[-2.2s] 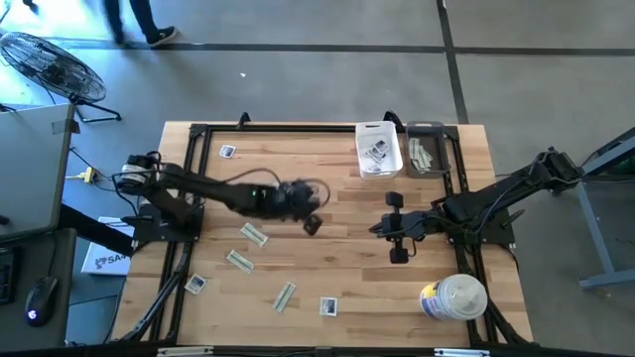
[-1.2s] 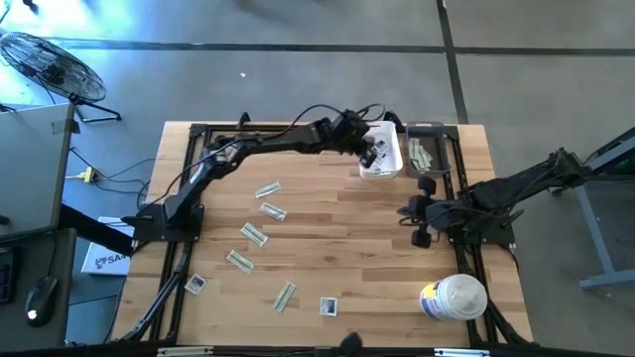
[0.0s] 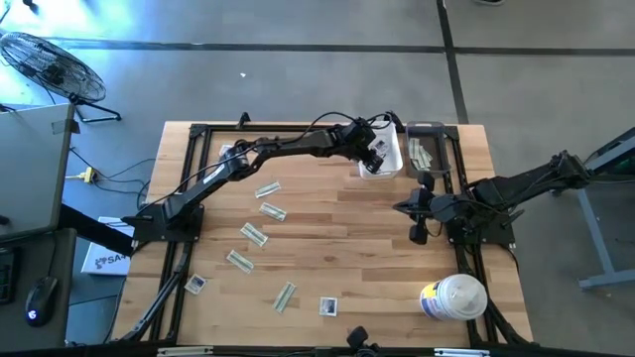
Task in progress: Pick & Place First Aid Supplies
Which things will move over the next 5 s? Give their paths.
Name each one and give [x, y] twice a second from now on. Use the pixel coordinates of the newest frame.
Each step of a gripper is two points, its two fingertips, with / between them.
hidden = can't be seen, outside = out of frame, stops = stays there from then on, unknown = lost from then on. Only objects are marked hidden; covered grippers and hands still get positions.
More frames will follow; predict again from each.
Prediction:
small square wipe packet: [328, 306] [328, 306] [328, 306] [328, 306] hidden hidden hidden [330, 295] hidden [363, 188] [369, 171]
robot's left gripper: [373, 154]/[377, 157] [371, 165]/[374, 171] [354, 214]/[357, 222] [330, 249]/[334, 256] [327, 284]/[330, 291] [324, 289]/[328, 300] [317, 288]/[319, 295] [321, 278]/[321, 278] [338, 230]/[339, 230] [357, 181]/[357, 181] [369, 142]/[369, 142]
robot's right gripper: [393, 208]/[393, 208] [393, 209]/[393, 209] [392, 211]/[392, 211] [385, 216]/[385, 216] stops

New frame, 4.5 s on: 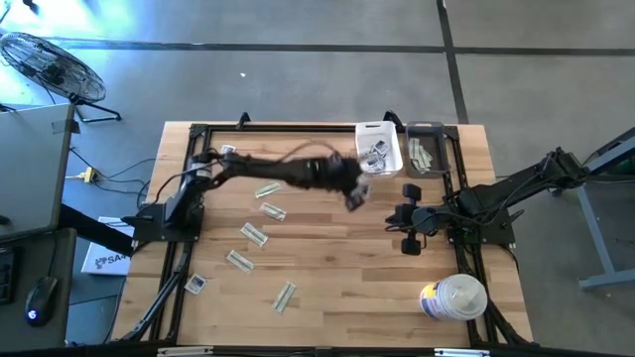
small square wipe packet: [363, 188] [369, 171] [372, 157] [369, 160] stops
robot's left gripper: [357, 181]/[357, 181] [369, 142]/[369, 142] [369, 147]/[369, 147] [364, 150]/[365, 152] [351, 133]/[354, 136] [295, 133]/[299, 135] [243, 148]/[248, 149] [228, 151]/[236, 151] stops
robot's right gripper: [386, 222]/[386, 221] [385, 220]/[385, 220] [384, 218]/[384, 217] [384, 218]/[384, 217] [384, 220]/[384, 219] [385, 219]/[385, 219] [384, 214]/[384, 214] [380, 204]/[380, 203] stops

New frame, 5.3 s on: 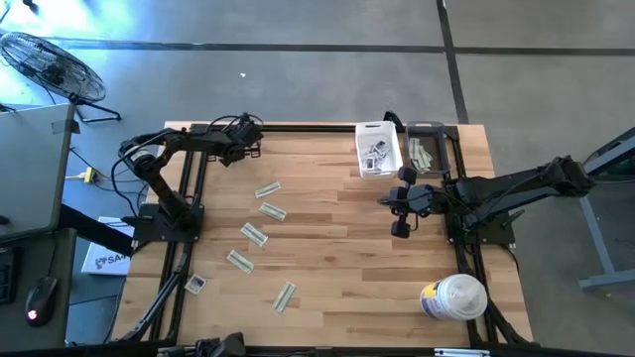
small square wipe packet: hidden hidden hidden hidden hidden [292, 143] hidden hidden hidden [375, 166] [375, 166]
robot's left gripper: [233, 151]/[233, 151] [254, 148]/[255, 148] [244, 147]/[248, 147] [243, 151]/[247, 151] [248, 150]/[248, 150] [297, 142]/[297, 142] [343, 148]/[343, 148] [381, 147]/[381, 147] [378, 151]/[379, 152] [372, 146]/[376, 151] [327, 149]/[332, 153]
robot's right gripper: [377, 202]/[377, 202] [377, 204]/[377, 204] [377, 203]/[377, 203] [377, 204]/[377, 203] [377, 204]/[377, 204] [390, 197]/[390, 197] [398, 194]/[398, 194] [397, 199]/[397, 199] stops

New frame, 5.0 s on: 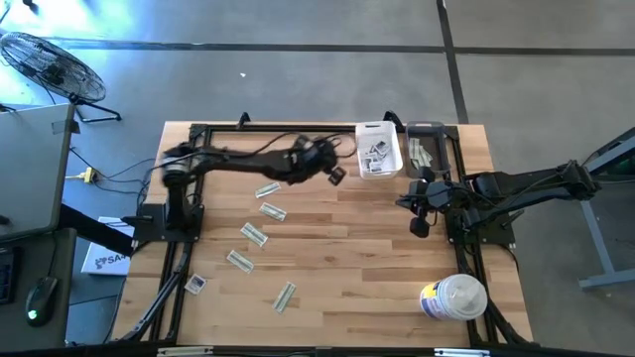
wrapped adhesive bandage: [267, 189] hidden hidden hidden hidden [335, 194] hidden hidden hidden hidden hidden
robot's left gripper: [327, 149]/[332, 153] [276, 179]/[282, 181] [276, 182]/[282, 183] [275, 183]/[280, 184] [301, 179]/[301, 179] [347, 183]/[347, 183] [354, 199]/[354, 199] [357, 198]/[357, 198] [357, 201]/[357, 202] [337, 197]/[337, 208] [337, 199]/[337, 209]
robot's right gripper: [396, 203]/[396, 203] [388, 198]/[388, 197] [379, 193]/[379, 193] [377, 193]/[377, 193] [375, 197]/[375, 197] [366, 206]/[366, 204] [359, 205]/[359, 195] [354, 209]/[353, 201] [354, 203]/[354, 203] [385, 173]/[385, 173] [423, 144]/[423, 144]

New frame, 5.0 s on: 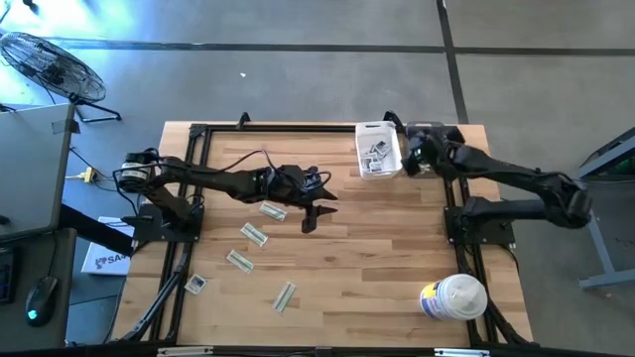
wrapped adhesive bandage: [273, 211] [273, 211] [273, 211] [273, 211] hidden hidden hidden [340, 216] [346, 216] stops
robot's left gripper: [337, 199]/[337, 209] [338, 198]/[338, 209] [338, 198]/[338, 209] [302, 198]/[304, 207] [285, 205]/[290, 213] [285, 214]/[288, 219] [289, 216]/[289, 217] [338, 220]/[338, 220] [346, 220]/[346, 220] [346, 220]/[346, 220] [342, 215]/[342, 220]
robot's right gripper: [423, 144]/[423, 144] [425, 147]/[426, 146] [421, 147]/[425, 144] [403, 149]/[408, 144] [375, 161]/[377, 154] [375, 162]/[377, 155] [372, 171]/[374, 164] [363, 201]/[363, 193] [348, 223]/[346, 215] [344, 218]/[344, 215] [345, 214]/[345, 214]

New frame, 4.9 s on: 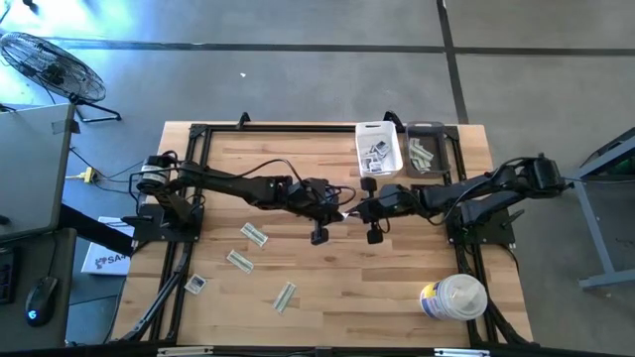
wrapped adhesive bandage: [347, 215] hidden hidden hidden hidden hidden hidden hidden hidden [426, 158] [426, 158]
wrapped adhesive bandage: [254, 234] [254, 234] [254, 234] [254, 234] [254, 234] hidden hidden hidden hidden [344, 223] [352, 225]
robot's left gripper: [343, 217]/[343, 219] [320, 192]/[322, 203] [319, 189]/[323, 200] [319, 189]/[322, 200] [318, 187]/[322, 198] [266, 214]/[272, 222] [265, 235]/[272, 242] [264, 238]/[269, 242] [288, 227]/[288, 227] [345, 227]/[345, 227] [351, 231]/[351, 231]
robot's right gripper: [345, 214]/[345, 214] [389, 170]/[389, 170] [430, 146]/[430, 145] [422, 155]/[424, 154] [422, 150]/[427, 147] [372, 171]/[373, 166] [367, 172]/[368, 167] [368, 173]/[369, 168] [368, 204]/[366, 199] [360, 226]/[358, 217] [354, 232]/[350, 223]

